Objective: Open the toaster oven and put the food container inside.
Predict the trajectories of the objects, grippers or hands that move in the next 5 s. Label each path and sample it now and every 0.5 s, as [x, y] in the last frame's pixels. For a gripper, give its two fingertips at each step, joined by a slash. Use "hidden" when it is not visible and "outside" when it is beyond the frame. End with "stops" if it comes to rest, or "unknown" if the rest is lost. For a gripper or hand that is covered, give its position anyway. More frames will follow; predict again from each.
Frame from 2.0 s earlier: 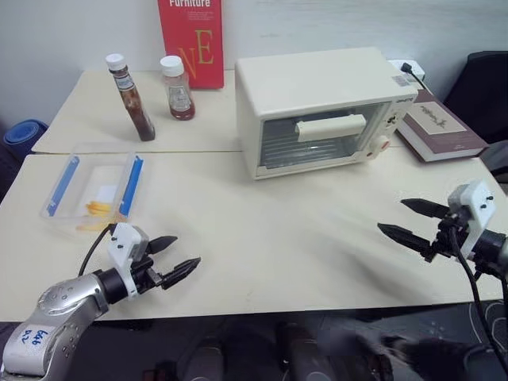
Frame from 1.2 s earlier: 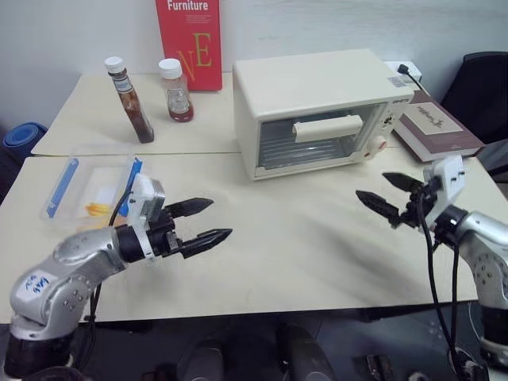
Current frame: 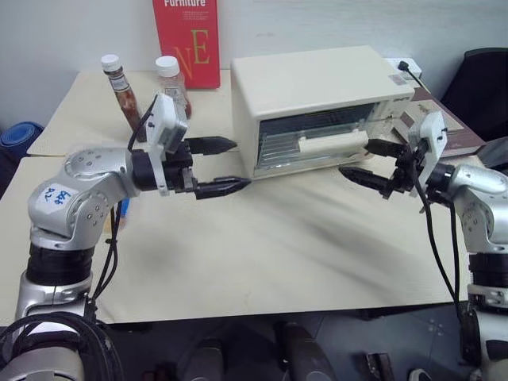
cream toaster oven: [317, 111] [318, 114] [332, 117] [332, 117] [332, 117] [336, 118] stops
glass oven door with handle: [318, 148] [317, 164] [325, 180] [319, 204] stops
clear food container with blue clips: [95, 188] [95, 188] [95, 188] [95, 188] [95, 188] [98, 186] [100, 185] [100, 185] [102, 183] [104, 179] [110, 173]
left gripper: [237, 144]/[252, 181] [263, 145]/[266, 150] [268, 175]/[271, 179] [268, 219]/[271, 222] [190, 236]/[208, 253] [107, 206]/[65, 233] [67, 188]/[0, 209] [55, 212]/[0, 235] [69, 206]/[27, 227] [90, 198]/[73, 215] [109, 187]/[109, 198]
right gripper: [363, 144]/[338, 168] [352, 167]/[325, 193] [367, 189]/[344, 216] [383, 199]/[365, 234] [330, 172]/[329, 212] [305, 169]/[311, 208] [295, 168]/[302, 206] [294, 167]/[298, 204] [295, 167]/[298, 205] [299, 167]/[301, 207] [302, 167]/[304, 210]

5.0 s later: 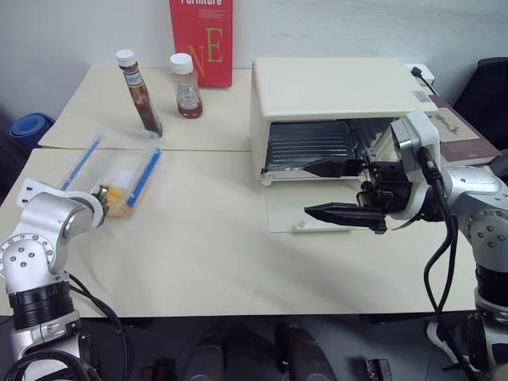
clear food container with blue clips: [110, 173] [128, 170] [209, 183] [263, 189] [317, 196] [325, 199] [325, 199] [325, 184] [321, 150] [321, 144] [319, 145]
left gripper: [109, 187]/[109, 198] [106, 190]/[105, 197] [166, 191]/[167, 195] [224, 181]/[225, 186] [283, 171]/[283, 177] [259, 125]/[262, 129] [256, 217]/[260, 221] [291, 218]/[294, 222] [291, 175]/[293, 179] [287, 165]/[291, 169] [234, 169]/[238, 199]
right gripper: [302, 167]/[304, 210] [321, 170]/[324, 213] [375, 174]/[365, 210] [385, 186]/[367, 219] [396, 198]/[369, 228] [385, 209]/[372, 226] [352, 254]/[350, 258] [358, 206]/[356, 210] [343, 175]/[341, 178] [349, 162]/[346, 166] [365, 223]/[363, 227]

